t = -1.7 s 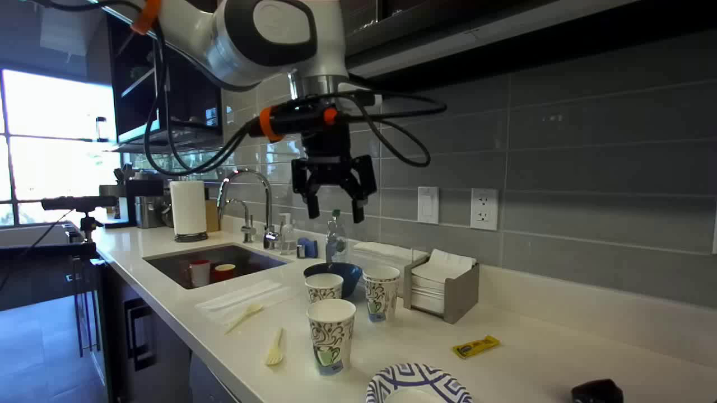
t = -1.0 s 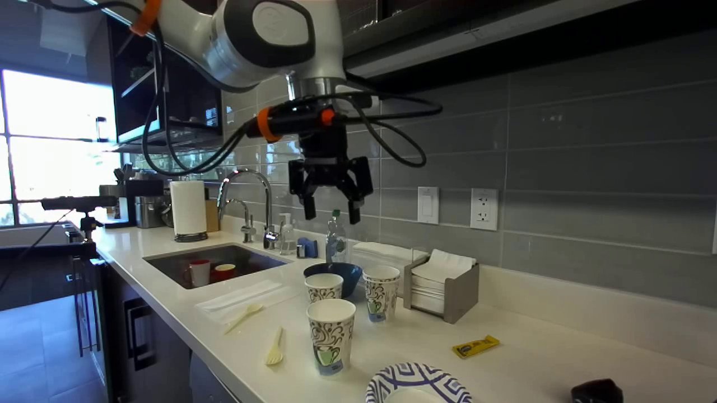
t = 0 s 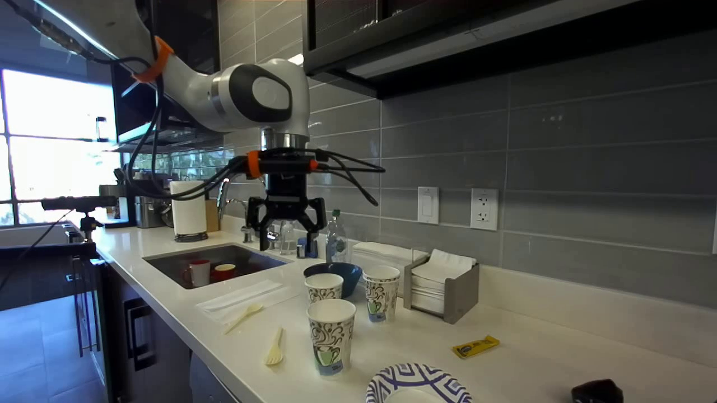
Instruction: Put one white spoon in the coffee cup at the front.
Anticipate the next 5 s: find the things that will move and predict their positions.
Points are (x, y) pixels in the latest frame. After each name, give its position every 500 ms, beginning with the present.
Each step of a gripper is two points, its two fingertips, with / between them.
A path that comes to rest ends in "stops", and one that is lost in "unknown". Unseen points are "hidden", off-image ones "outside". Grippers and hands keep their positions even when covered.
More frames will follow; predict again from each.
gripper: (309, 251)/(267, 250) (307, 252)/(266, 253) (292, 275)/(252, 276) (287, 289)/(246, 289) (286, 307)/(244, 306) (288, 327)/(246, 326) (288, 330)/(246, 330) (290, 330)/(248, 332) (283, 340)/(260, 341) (277, 342)/(269, 343) (277, 342)/(270, 343)

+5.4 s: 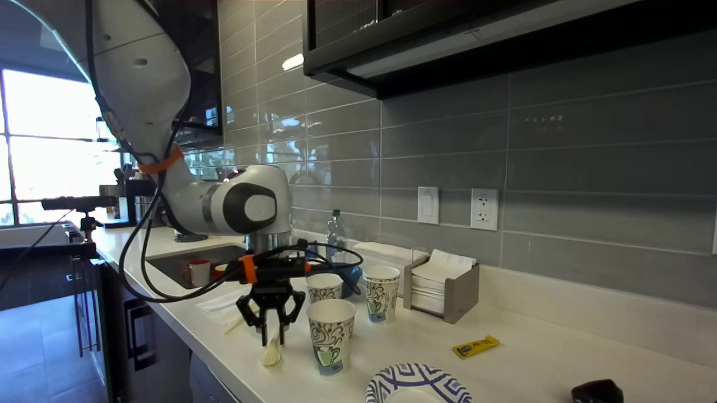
white plastic spoon: (272, 348) (272, 348) (273, 346) (268, 328) (269, 302) (274, 270) (274, 264) (290, 271) (310, 278) (319, 284) (324, 291)
gripper: (281, 342)/(266, 343) (277, 343)/(271, 343) (278, 341)/(272, 342) (274, 328)/(268, 329) (267, 300)/(260, 300) (276, 266)/(269, 267) (281, 264)/(274, 265) (296, 271)/(289, 272) (317, 268)/(311, 270) (323, 269)/(317, 270) (328, 273)/(322, 274)

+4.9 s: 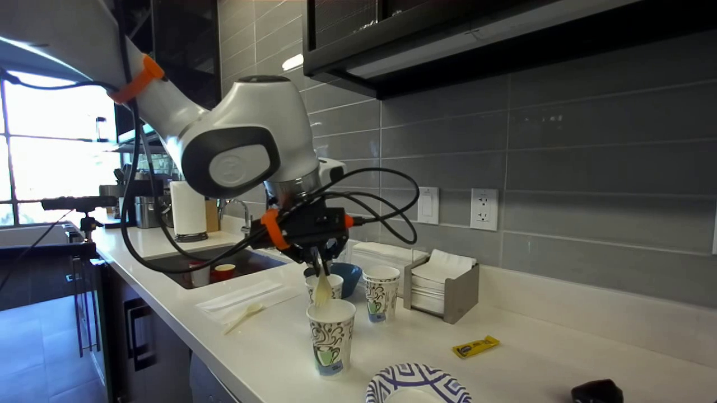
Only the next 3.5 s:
white plastic spoon: (323, 290) (326, 295) (329, 302) (332, 307) (339, 311) stops
gripper: (326, 272)/(320, 273) (331, 276)/(325, 277) (334, 285)/(327, 286) (338, 291)/(328, 292) (352, 288)/(319, 292) (363, 279)/(318, 287) (346, 263)/(299, 272) (306, 244)/(256, 249)

